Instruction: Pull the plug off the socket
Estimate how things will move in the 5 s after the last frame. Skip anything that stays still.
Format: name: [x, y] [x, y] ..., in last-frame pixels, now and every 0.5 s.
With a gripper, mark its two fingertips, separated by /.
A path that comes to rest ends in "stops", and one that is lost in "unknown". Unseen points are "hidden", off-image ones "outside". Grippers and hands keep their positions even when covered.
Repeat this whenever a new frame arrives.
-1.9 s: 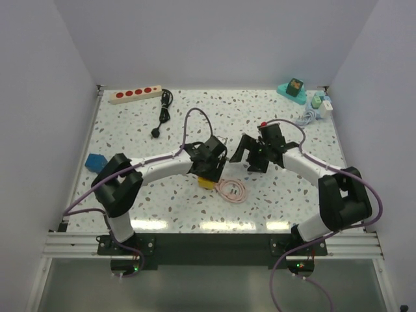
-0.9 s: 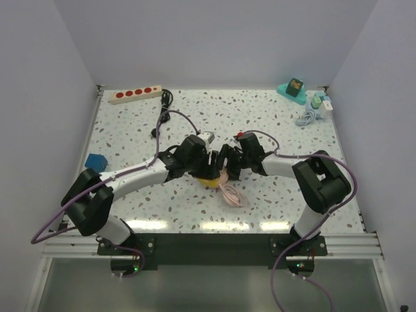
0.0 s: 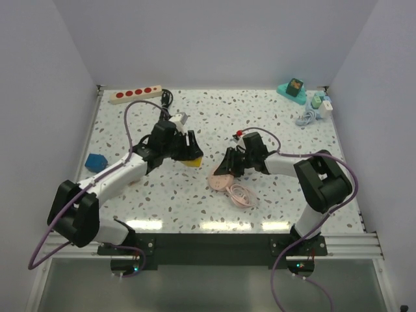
yellow cube plug: [192, 159] [148, 153] [115, 159] [116, 167] hidden [112, 168] [112, 168] [115, 168] stops
pink round socket with cord: [220, 180] [221, 180] [217, 173] [211, 174] [201, 160] [197, 152] [199, 150] [169, 128] [133, 92] [128, 88] [129, 95]
robot's left gripper: [189, 153]/[201, 153] [129, 129]/[141, 121] [108, 161]/[120, 151] [103, 166]/[120, 152] [158, 153]/[171, 144] [186, 158]/[195, 149] [197, 155]/[199, 151] [171, 139]/[174, 135] [136, 98]/[138, 93] [130, 92]/[131, 87] [126, 99]/[129, 83]
robot's right gripper: [215, 174]/[220, 175] [217, 178]/[221, 179] [211, 167]/[215, 168] [206, 170]/[210, 172] [193, 149]/[194, 153] [193, 143]/[193, 148] [192, 140]/[192, 146] [220, 128]/[223, 143] [229, 140]/[243, 151] [256, 124]/[272, 137] [279, 103]/[295, 117]

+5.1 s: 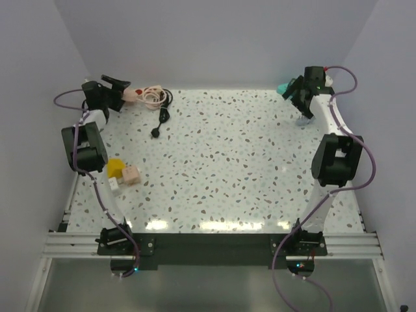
pink round socket with cord: [129, 96] [125, 112] stops
light blue round socket with cord: [317, 106] [317, 106] [310, 116] [276, 135] [212, 171] [199, 180] [198, 180] [198, 180] [199, 180] [204, 177] [208, 174]
white plug: hidden hidden hidden hidden hidden [209, 172] [209, 172] [209, 172] [210, 172] [215, 171] [218, 171]
teal plug: hidden hidden hidden [245, 137] [205, 160] [189, 174] [188, 175] [188, 175] [189, 174] [195, 170] hidden
small light blue plug: hidden hidden hidden [252, 138] [215, 159] [197, 169] [196, 169] [196, 169] [196, 169] hidden hidden
green plug: hidden hidden hidden [246, 146] [211, 168] [199, 178] [198, 179] [198, 179] [199, 178] [203, 176] [207, 175]
robot's left gripper: [125, 99]/[130, 83] [140, 99]/[151, 88] [148, 111]/[160, 101] [151, 127]/[164, 118] [163, 148]/[178, 142] [179, 157]/[196, 154] [195, 153]/[215, 156] [192, 162]/[214, 161] [201, 171]/[224, 168] [209, 170]/[221, 169] [218, 169]/[230, 170]
robot's right gripper: [288, 99]/[304, 113] [305, 111]/[320, 123] [306, 120]/[306, 121] [272, 149]/[272, 150] [220, 190]/[224, 190] [207, 183]/[226, 181] [235, 159]/[256, 162] [243, 160]/[265, 166] [245, 161]/[266, 167] [245, 164]/[265, 170] [240, 158]/[257, 166]

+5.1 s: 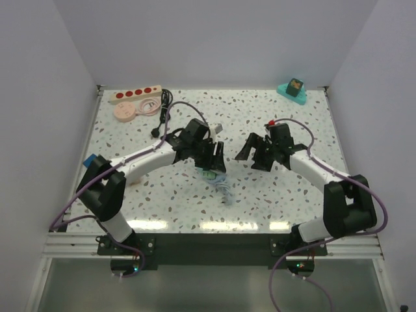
white plug: [219, 171] [221, 172] [222, 173] [219, 165] [200, 133] [131, 140] [126, 159] [128, 161] hidden hidden hidden
robot's left gripper: [214, 169]/[226, 171] [216, 170]/[226, 173] [214, 170]/[223, 172] [210, 164]/[220, 166] [196, 127]/[205, 128] [125, 148]/[137, 141] [116, 162]/[129, 153] [154, 149]/[173, 144] [189, 164]/[206, 167] [199, 167]/[209, 169] [198, 164]/[211, 166]
robot's right gripper: [236, 158]/[251, 166] [225, 162]/[236, 169] [222, 170]/[225, 171] [220, 168]/[223, 170] [224, 169]/[227, 170] [229, 173]/[229, 173] [229, 173]/[229, 173] [230, 171]/[238, 173] [231, 166]/[238, 168] stops

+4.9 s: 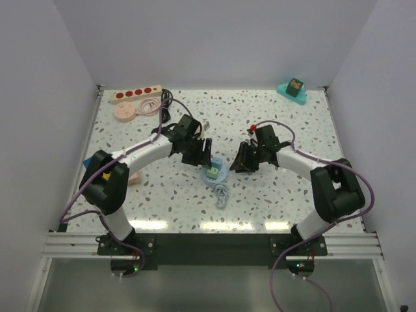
teal plug: [206, 165] [206, 164] [206, 165] [207, 164] [205, 162] [201, 158] [194, 147] [135, 143] [124, 153] hidden [112, 155]
robot's left gripper: [198, 165]/[211, 166] [201, 161]/[211, 162] [205, 166]/[211, 167] [207, 165]/[212, 166] [205, 165]/[210, 165] [203, 162]/[208, 162] [193, 146]/[199, 146] [134, 140]/[140, 137] [118, 156]/[133, 147] [170, 147]/[189, 145] [208, 151]/[225, 155]
robot's right gripper: [230, 169]/[236, 170] [230, 169]/[235, 171] [228, 171]/[234, 173] [222, 176]/[230, 179] [219, 173]/[224, 176] [220, 171]/[225, 174] stops

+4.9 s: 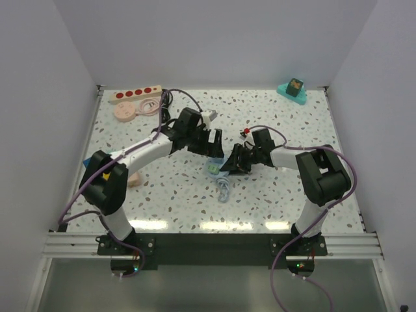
light blue round socket with cord: [217, 168] [217, 168] [214, 168] [208, 166] stops
small light blue plug: [218, 157] [218, 157] [210, 153] [184, 143] [149, 142] [144, 154] hidden hidden hidden [142, 157] hidden
green plug: [213, 168] [212, 169] [210, 168] [205, 166] [206, 166] [207, 166] [207, 166] [206, 166] [199, 163] [165, 145] [144, 167]
robot's left gripper: [206, 151]/[223, 155] [215, 155]/[224, 158] [208, 154]/[217, 157] [184, 135]/[193, 135] [135, 153]/[144, 150] [150, 149]/[170, 146] [194, 163]/[213, 166] [206, 166]/[213, 168] [198, 163]/[208, 164] [158, 146]/[168, 144] [132, 164]/[151, 160]

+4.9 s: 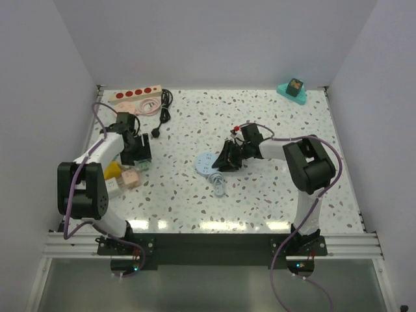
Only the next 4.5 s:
light blue round socket with cord: [207, 165] [207, 166] [205, 168] [205, 168] [205, 168] [175, 120] [145, 105] [132, 112] stops
green plug: [144, 165] [148, 177] stops
robot's left gripper: [134, 164]/[150, 161] [152, 154]/[172, 152] [199, 163]/[217, 169] [208, 168]/[223, 180] [217, 177]/[218, 178] [187, 127]/[188, 127] [152, 98]/[153, 98] [137, 107]/[155, 104] [139, 99]/[158, 94] [159, 109]/[178, 105]
robot's right gripper: [215, 169]/[220, 172] [214, 169]/[218, 172] [219, 160]/[235, 170] [255, 151]/[272, 165] [256, 160]/[272, 174] [254, 161]/[269, 174] [249, 141]/[264, 153] [273, 110]/[286, 125] [289, 87]/[301, 101] [289, 79]/[305, 89]

